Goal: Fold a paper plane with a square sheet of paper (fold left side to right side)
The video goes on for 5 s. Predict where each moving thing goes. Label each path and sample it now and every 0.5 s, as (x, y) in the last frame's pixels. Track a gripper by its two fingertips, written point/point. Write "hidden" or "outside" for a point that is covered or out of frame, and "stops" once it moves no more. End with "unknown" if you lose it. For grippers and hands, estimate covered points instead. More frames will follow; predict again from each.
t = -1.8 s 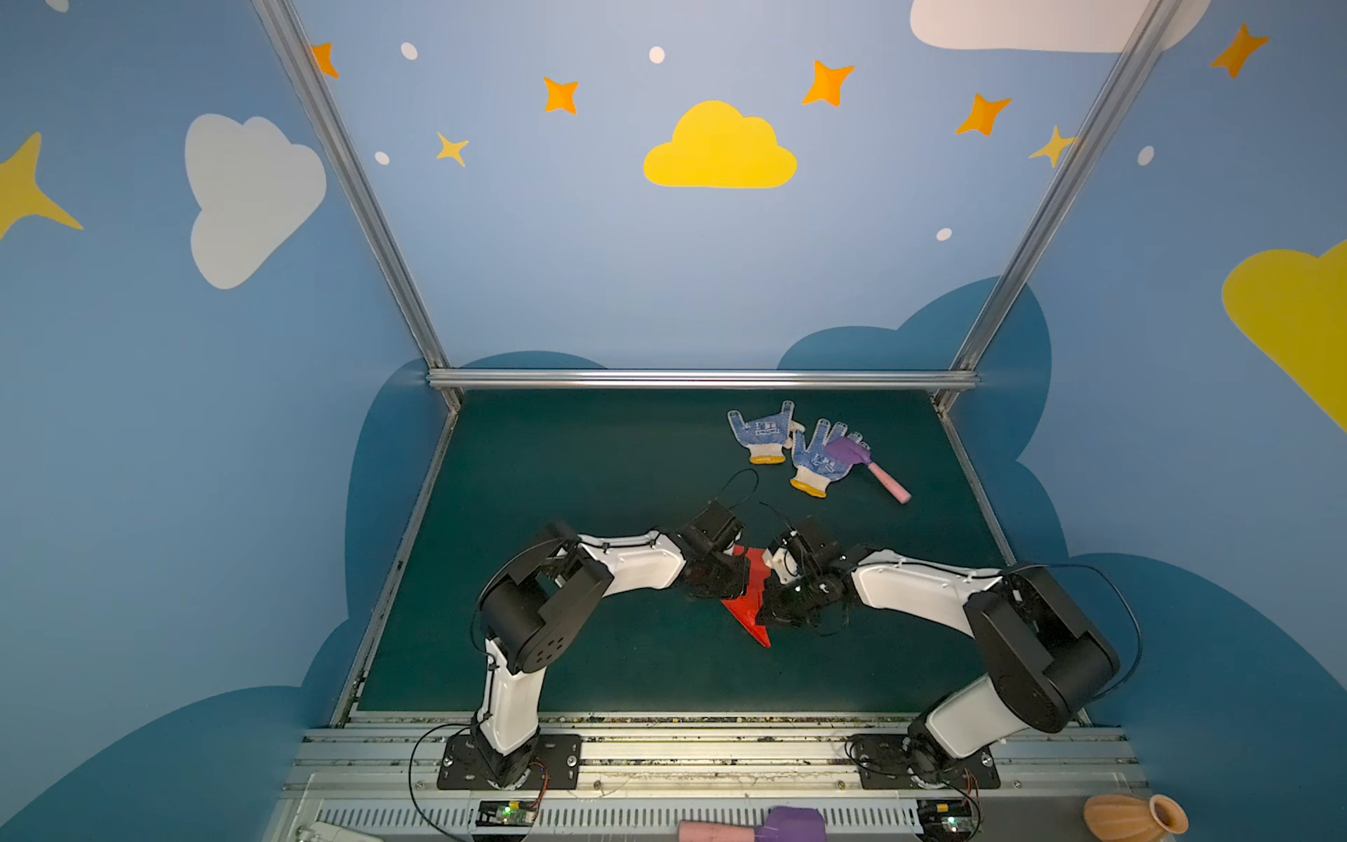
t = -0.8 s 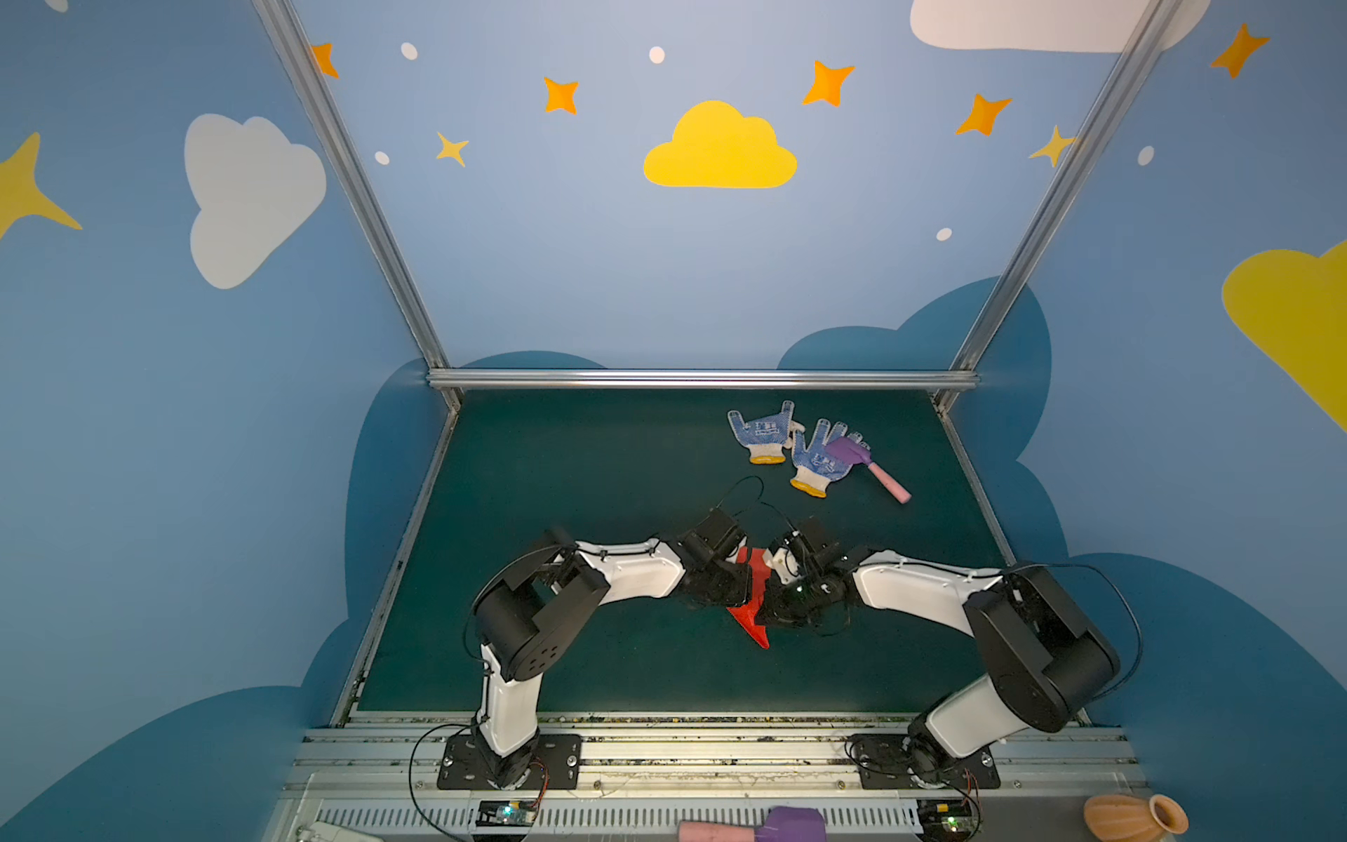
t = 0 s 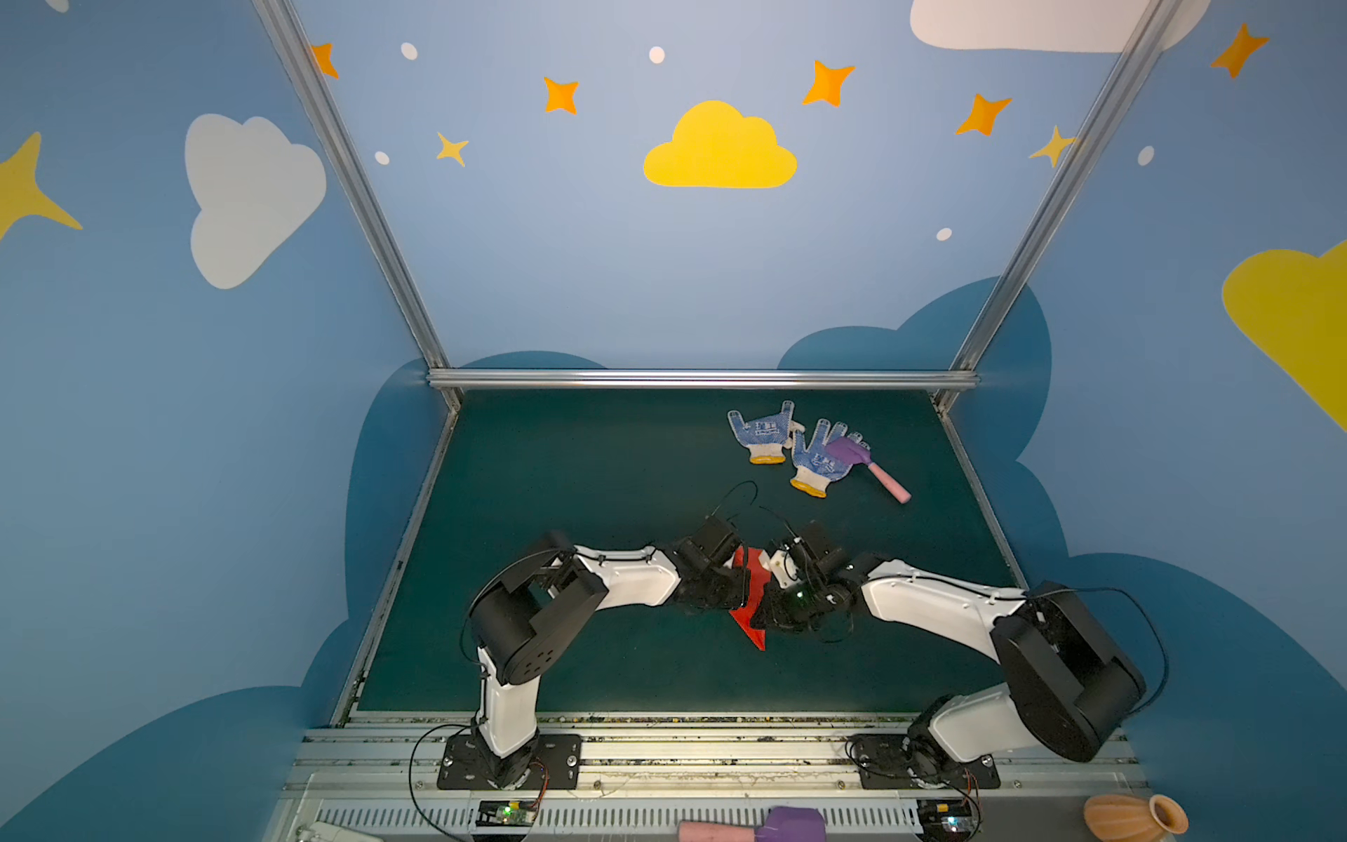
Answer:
red folded paper: (749, 585) (749, 586) (749, 587) (749, 587) (749, 587) (749, 587) (748, 587) (747, 587) (739, 589) (729, 592) (719, 596)
left gripper: (747, 596)/(743, 604) (747, 596)/(743, 604) (747, 596)/(743, 604) (747, 596)/(743, 604) (747, 596)/(743, 604) (747, 596)/(743, 604) (740, 594)/(736, 602) (730, 592)/(726, 600) (724, 586)/(720, 595) stops

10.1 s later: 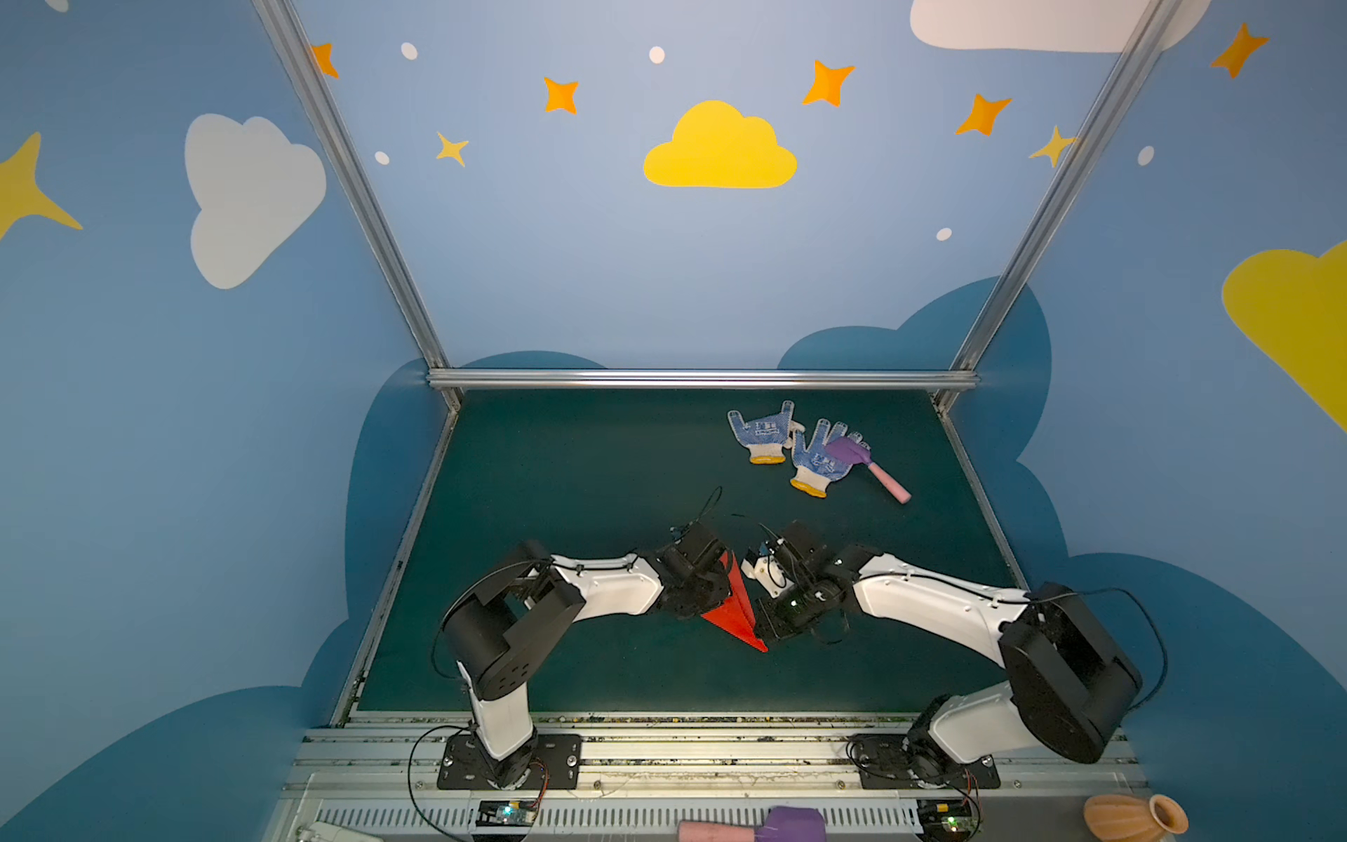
left gripper: (726, 592)/(722, 600) (726, 592)/(722, 600) (726, 592)/(722, 600) (726, 592)/(722, 600) (726, 592)/(722, 600) (726, 592)/(722, 600) (726, 592)/(722, 600) (726, 592)/(722, 600) (729, 595)/(724, 604) (732, 605)/(728, 613) (738, 618)/(734, 627)

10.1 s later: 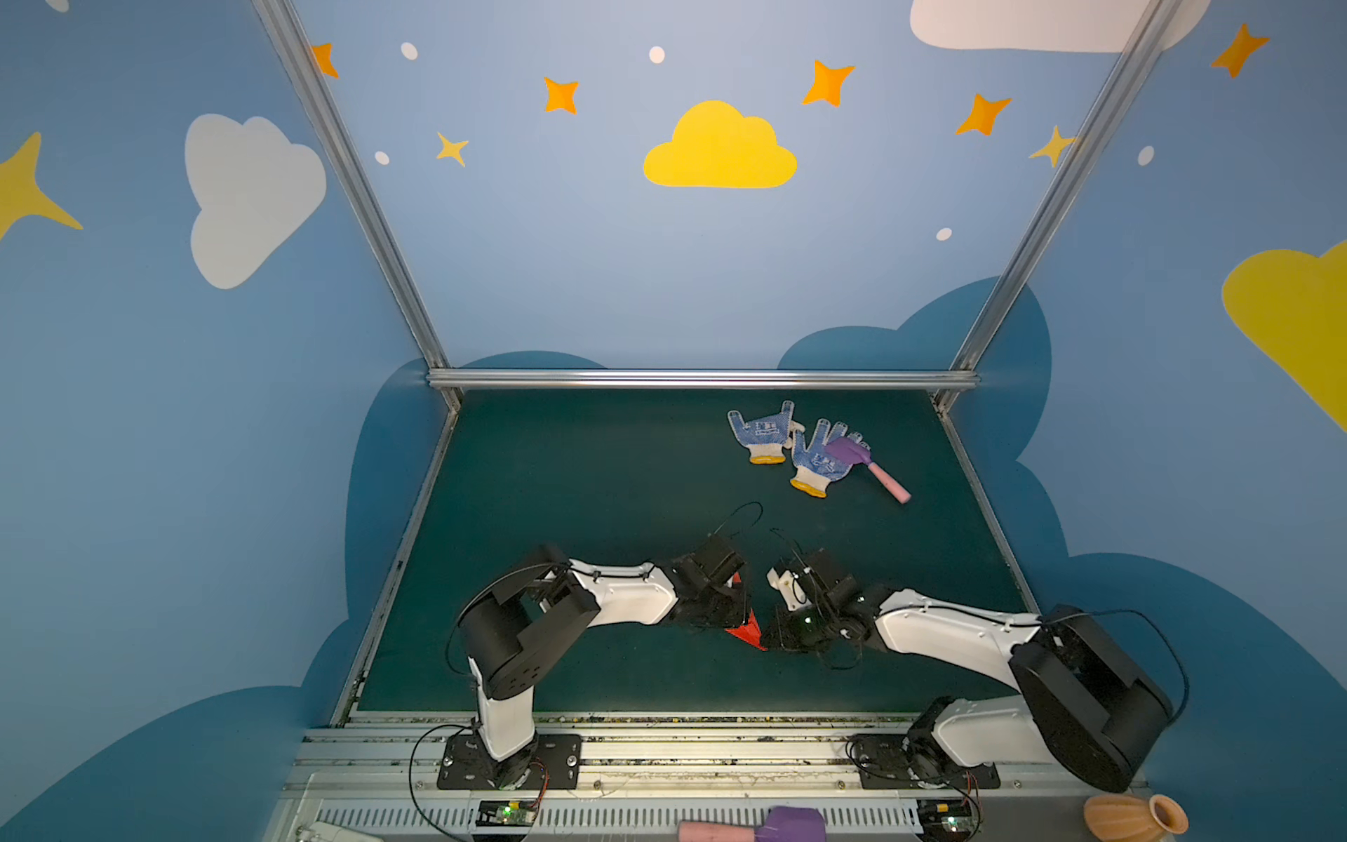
left gripper: (745, 617)/(741, 625) (745, 617)/(740, 625) (743, 617)/(739, 626) (743, 619)/(739, 628) (746, 621)/(742, 629) (748, 622)/(744, 631) (749, 626)/(745, 635) (750, 630)/(746, 639) (744, 625)/(740, 634) (725, 611)/(721, 620) (701, 592)/(697, 601)
right gripper: (762, 638)/(764, 646) (771, 650)/(775, 658) (793, 656)/(797, 664) (765, 628)/(770, 636) stops

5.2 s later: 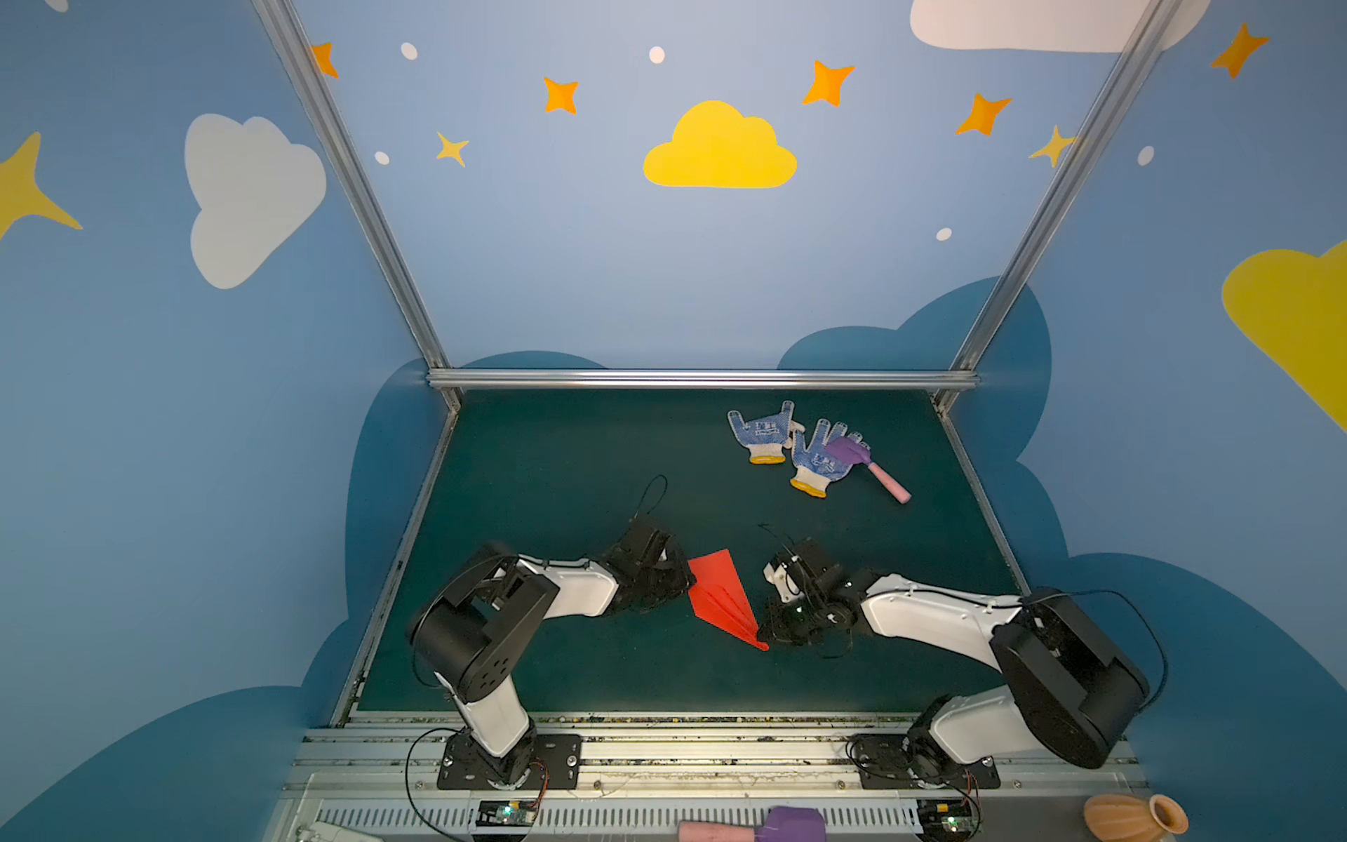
left gripper: (690, 583)/(686, 592) (715, 597)/(711, 606) (740, 611)/(735, 620) (746, 617)/(741, 625) (736, 614)/(732, 622) (713, 597)/(709, 606) (696, 583)/(692, 592) (679, 576)/(675, 584) (671, 576)/(666, 585) (709, 583)/(705, 592) (709, 583)/(705, 592)
right gripper: (758, 631)/(762, 640) (758, 631)/(762, 640) (758, 631)/(762, 640) (758, 631)/(762, 640) (758, 631)/(762, 640) (758, 631)/(762, 640) (758, 631)/(762, 640) (758, 631)/(762, 640) (757, 631)/(761, 640) (761, 637)/(765, 645) (781, 659)/(785, 667)

